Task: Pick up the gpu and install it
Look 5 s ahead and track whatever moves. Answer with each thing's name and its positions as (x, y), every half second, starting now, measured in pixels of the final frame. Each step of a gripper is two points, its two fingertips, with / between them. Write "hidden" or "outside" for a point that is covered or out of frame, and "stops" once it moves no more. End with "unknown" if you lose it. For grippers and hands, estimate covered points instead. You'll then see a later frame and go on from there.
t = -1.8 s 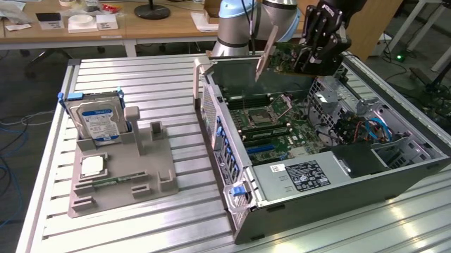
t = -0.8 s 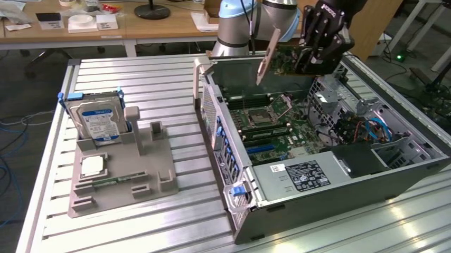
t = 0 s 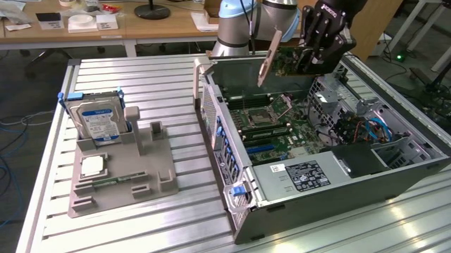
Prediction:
green graphics card: (302, 60) (302, 61) (302, 61) (302, 62) (302, 63) (301, 65) (300, 67) (299, 69) (298, 71) (296, 73) (295, 74)
gripper: (303, 66)/(307, 71) (303, 66)/(307, 72) (303, 66)/(307, 72) (303, 67)/(308, 72) (303, 69)/(307, 74) (302, 71)/(307, 76) (302, 72)/(306, 78) (301, 75)/(305, 81) (300, 76)/(304, 82) stops

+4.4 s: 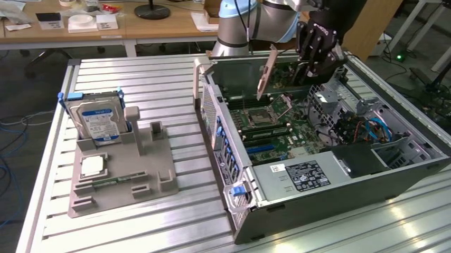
green graphics card: (297, 72) (295, 74) (293, 76) (290, 78) (288, 80) (286, 83) (285, 86) (284, 88) (282, 89) (281, 92) (279, 95)
gripper: (300, 77)/(304, 83) (299, 79)/(303, 85) (297, 81)/(301, 87) (292, 83)/(296, 89) (291, 85)/(295, 91) (290, 87)/(294, 93) (289, 91)/(293, 96) (288, 92)/(292, 98) (287, 93)/(290, 99) (286, 96)/(289, 101) (283, 99)/(287, 105)

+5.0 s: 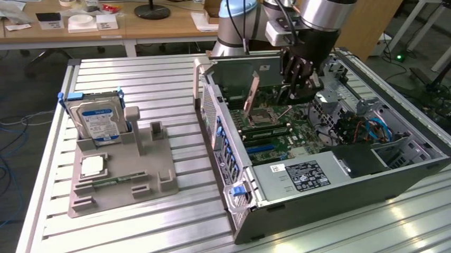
green graphics card: (279, 95) (278, 98) (277, 100) (277, 101) (276, 103) (273, 106) (272, 109) (271, 111) (271, 112) stops
gripper: (283, 99)/(287, 105) (283, 101)/(286, 107) (283, 103)/(286, 109) (283, 104)/(286, 110) (282, 106)/(285, 112) (280, 109)/(283, 115) (278, 111)/(281, 117) (277, 113)/(281, 119) (278, 114)/(281, 120) (278, 116)/(281, 122) (276, 118)/(279, 124)

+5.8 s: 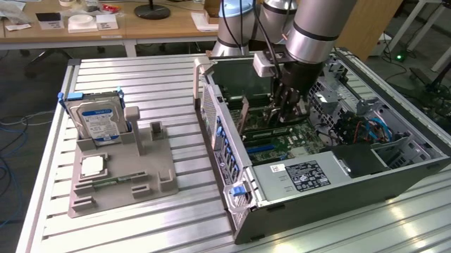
green graphics card: (267, 118) (266, 120) (265, 123) (264, 125) (263, 128) (262, 130) (261, 131) (260, 132) stops
gripper: (275, 120)/(278, 126) (274, 123)/(277, 129) (273, 125)/(275, 131) (273, 127)/(275, 133) (271, 130)/(274, 136) (270, 132)/(273, 138) (269, 133)/(272, 139) (269, 133)/(272, 139) (269, 134)/(272, 140) stops

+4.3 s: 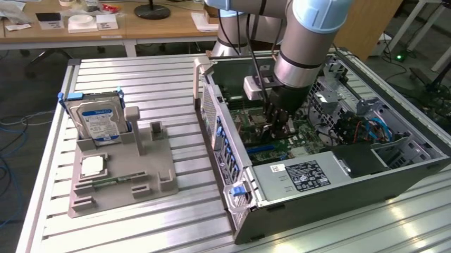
gripper: (268, 135)/(271, 141) (267, 136)/(270, 142) (267, 137)/(270, 143) (266, 138)/(269, 144) (265, 139)/(268, 145) (264, 140)/(267, 146) stops

